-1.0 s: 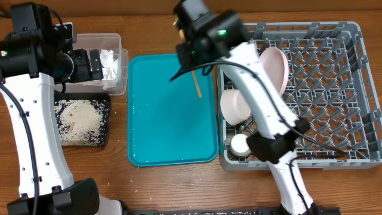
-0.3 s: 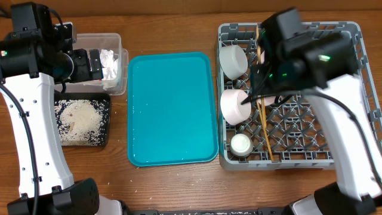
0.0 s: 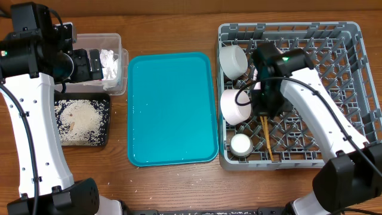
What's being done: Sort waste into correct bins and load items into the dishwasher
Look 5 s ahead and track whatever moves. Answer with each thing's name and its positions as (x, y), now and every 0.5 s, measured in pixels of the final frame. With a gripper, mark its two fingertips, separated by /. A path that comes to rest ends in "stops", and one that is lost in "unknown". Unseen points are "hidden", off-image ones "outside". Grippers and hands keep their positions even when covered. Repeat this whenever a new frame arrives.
wooden chopstick: (263, 110) (259, 124) stops
robot's left gripper: (65, 76)/(101, 69) (65, 76)/(101, 69) (65, 76)/(101, 69) (65, 76)/(101, 69) (64, 76)/(100, 69) (65, 76)/(100, 69) (65, 76)/(100, 69) (65, 76)/(100, 69) (65, 76)/(100, 69) (58, 69)/(95, 64) (52, 67)/(96, 66)
robot's right gripper: (266, 114)/(266, 114) (265, 118)/(276, 118) (274, 78)/(315, 78) (273, 42)/(313, 43) (287, 59)/(324, 58) (282, 105)/(315, 103) (274, 120)/(305, 117) stops

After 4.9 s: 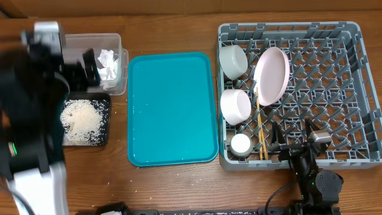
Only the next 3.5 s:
robot's left gripper: (48, 55)/(92, 54) (81, 102)/(119, 103) (95, 121)/(130, 122) (101, 126)/(134, 127) stops

